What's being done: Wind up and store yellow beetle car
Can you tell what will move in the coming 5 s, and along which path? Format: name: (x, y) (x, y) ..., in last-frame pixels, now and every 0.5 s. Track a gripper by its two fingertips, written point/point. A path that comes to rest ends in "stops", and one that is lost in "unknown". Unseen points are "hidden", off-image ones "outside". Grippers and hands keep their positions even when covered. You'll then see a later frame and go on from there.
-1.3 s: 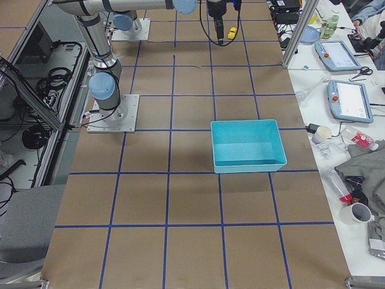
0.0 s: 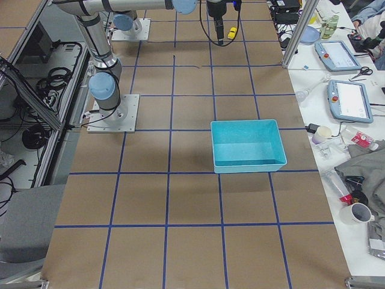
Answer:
robot's left gripper: outside outside outside outside outside outside (221, 4)/(231, 8) (223, 17)/(235, 20) (227, 24)/(239, 26) (227, 28)/(239, 30) (226, 30)/(238, 32)

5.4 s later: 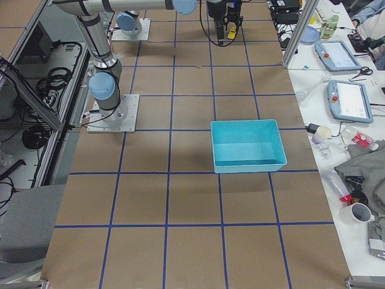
yellow beetle toy car: (232, 33) (232, 35) (232, 36) (232, 38) (232, 38) (232, 38) (232, 36) (231, 32) (231, 30) (231, 27) (230, 25)
robot's left gripper: (228, 30)/(238, 32) (231, 30)/(237, 31) (231, 32)/(237, 32) (231, 37)/(237, 37) (231, 39)/(237, 39) (230, 39)/(236, 39) (230, 35)/(236, 35) (230, 32)/(235, 32) (230, 28)/(235, 28) (228, 26)/(234, 25) (228, 23)/(233, 23)

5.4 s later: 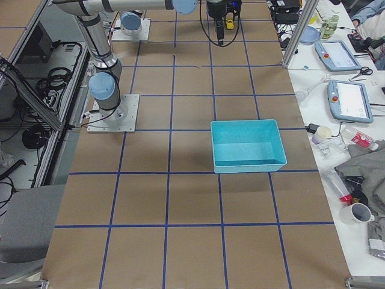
yellow beetle toy car: (230, 23) (239, 63) (248, 103) (252, 116) stops
robot's left gripper: (227, 23)/(233, 22) (227, 20)/(238, 19) (229, 14)/(240, 16) (234, 4)/(242, 9) outside outside outside outside outside stops
robot's right gripper: (219, 34)/(221, 45) (219, 34)/(221, 45) (219, 34)/(221, 45) (219, 34)/(221, 45) (220, 35)/(223, 47) (224, 44)/(229, 57) (229, 69)/(241, 80) (240, 87)/(256, 93) (242, 104)/(259, 105) (245, 109)/(262, 110) (246, 114)/(263, 115)

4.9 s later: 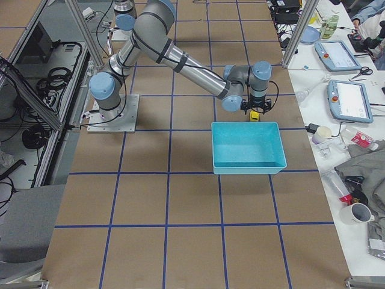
yellow beetle toy car: (254, 117) (254, 117) (252, 116) (252, 114) (252, 125) (251, 137) (251, 147) (249, 148) (247, 149) stops
robot's right gripper: (246, 114)/(263, 114) (247, 116)/(262, 116) (250, 114)/(257, 114) (249, 108)/(257, 108) (248, 101)/(256, 102) (247, 129)/(255, 130) (245, 143)/(253, 143) (240, 143)/(250, 144) (233, 124)/(252, 127) (228, 74)/(245, 82) (227, 44)/(238, 53)

